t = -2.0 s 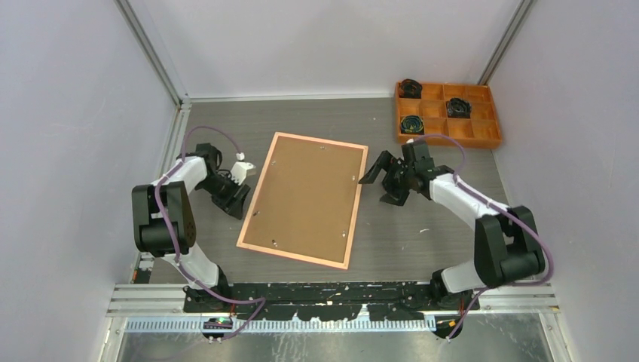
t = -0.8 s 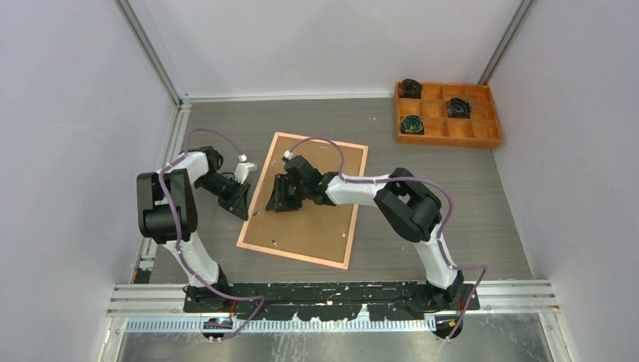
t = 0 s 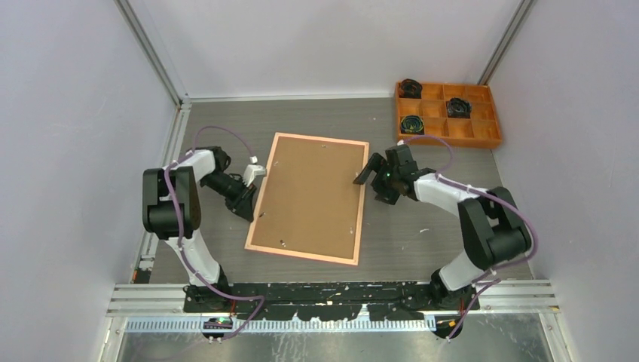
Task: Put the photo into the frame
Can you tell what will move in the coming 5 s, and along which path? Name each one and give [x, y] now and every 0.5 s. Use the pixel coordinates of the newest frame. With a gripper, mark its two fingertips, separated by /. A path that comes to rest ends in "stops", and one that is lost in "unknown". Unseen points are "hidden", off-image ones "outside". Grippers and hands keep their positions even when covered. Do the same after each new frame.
robot's left gripper: [253, 218]/[254, 220] [262, 211]/[263, 213] [258, 204]/[261, 209] [261, 201]/[263, 203] stops
robot's right gripper: [355, 182]/[375, 197] [353, 168]/[372, 183] [297, 182]/[316, 187] [269, 215]/[281, 215] [273, 216]/[273, 216] [287, 218]/[287, 218] [277, 216]/[278, 215] [272, 218]/[272, 218] [271, 220]/[271, 220] [270, 218]/[270, 218] [269, 215]/[269, 215]

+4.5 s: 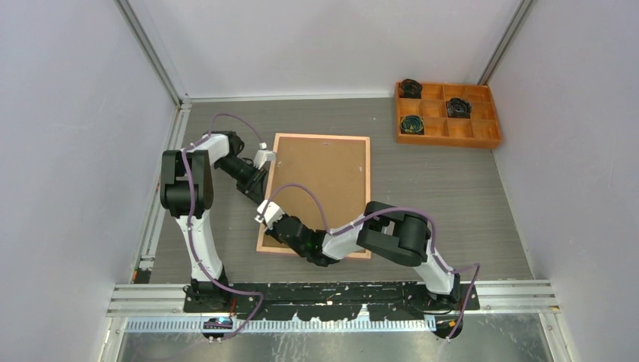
robot's left gripper: [263, 203]/[264, 204] [263, 203]/[264, 204] [263, 203]/[264, 204] [263, 204]/[264, 205] [263, 204]/[264, 205] [263, 204]/[264, 205] [263, 204]/[264, 205] [263, 205]/[264, 206] [263, 206]/[264, 207] [259, 172]/[265, 174] [270, 175]/[272, 175]
robot's right gripper: [270, 218]/[270, 217] [269, 214]/[269, 214] [269, 213]/[269, 213] [268, 209]/[274, 204] [275, 215]/[280, 209] [272, 214]/[277, 209] [270, 213]/[275, 208] [270, 210]/[273, 207] [270, 207]/[272, 205] [299, 164]/[306, 162] [293, 158]/[300, 158]

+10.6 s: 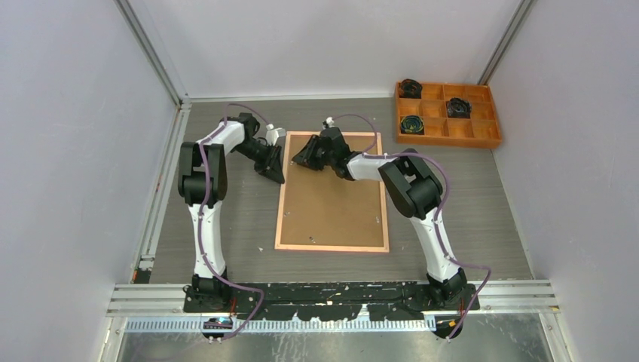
wooden picture frame with brown backing: [332, 192] [332, 192] [332, 192] [332, 192] [332, 192] [332, 192] [332, 192] [321, 193] [311, 195] stops
robot's left gripper: [282, 182]/[285, 182] [282, 182]/[285, 182] [282, 182]/[285, 182] [282, 182]/[285, 182] [280, 181]/[283, 182] [269, 200]/[275, 202] [271, 207]/[276, 211] [277, 238]/[286, 249] [275, 198]/[285, 215] [229, 155]/[241, 158] [240, 169]/[248, 171]
robot's right gripper: [293, 160]/[297, 163] [288, 161]/[293, 163] [288, 160]/[292, 162] [287, 159]/[291, 162] [289, 156]/[297, 161] [376, 131]/[389, 143] [370, 150]/[383, 163] [307, 133]/[323, 141] [340, 129]/[362, 140] [370, 192]/[393, 206] [361, 206]/[381, 222]

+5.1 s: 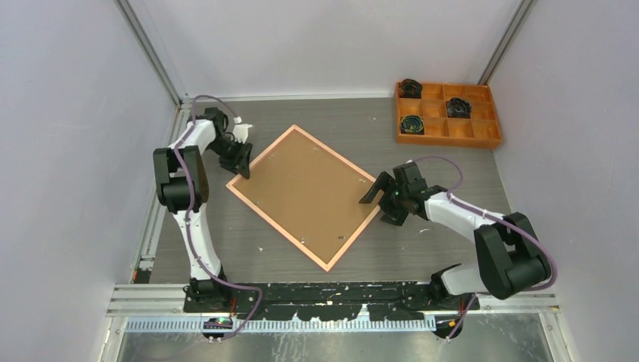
wooden picture frame with brown backing: [310, 195] [315, 195] [327, 197] stops
robot's left gripper: [241, 175]/[249, 177] [243, 204]/[251, 209] [255, 209]/[260, 211] [259, 200]/[260, 200] [259, 201]/[260, 201] [259, 201]/[260, 201] [259, 201]/[260, 200] [259, 201]/[260, 200] [259, 201]/[260, 201] [259, 201]/[260, 201] [255, 204]/[256, 204]
robot's right gripper: [361, 202]/[381, 218] [368, 167]/[386, 183] [372, 148]/[389, 163] [306, 166]/[320, 173] [275, 188]/[288, 194] [267, 188]/[277, 193] [261, 189]/[270, 193] [259, 188]/[268, 193] [258, 186]/[267, 192] [267, 185]/[278, 192] [374, 144]/[390, 161]

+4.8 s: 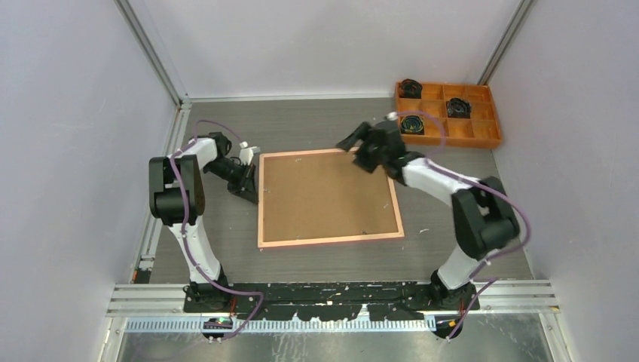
wooden picture frame with brown backing: [327, 197] [327, 197] [324, 187] [316, 186] [315, 186] [317, 188] [325, 191] [332, 193] stops
robot's left gripper: [257, 201]/[258, 201] [254, 211]/[257, 211] [265, 230]/[268, 231] [279, 231]/[287, 240] [237, 168]/[243, 170] [249, 188]/[251, 189] [268, 218]/[270, 219] [271, 205]/[273, 205] stops
robot's right gripper: [337, 147]/[352, 162] [389, 168]/[406, 185] [352, 130]/[367, 146] [336, 121]/[356, 133] [358, 162]/[379, 176] [356, 185]/[375, 202] [369, 169]/[387, 187] [317, 177]/[332, 185] [286, 189]/[299, 197] [276, 191]/[288, 199] [273, 191]/[285, 199]

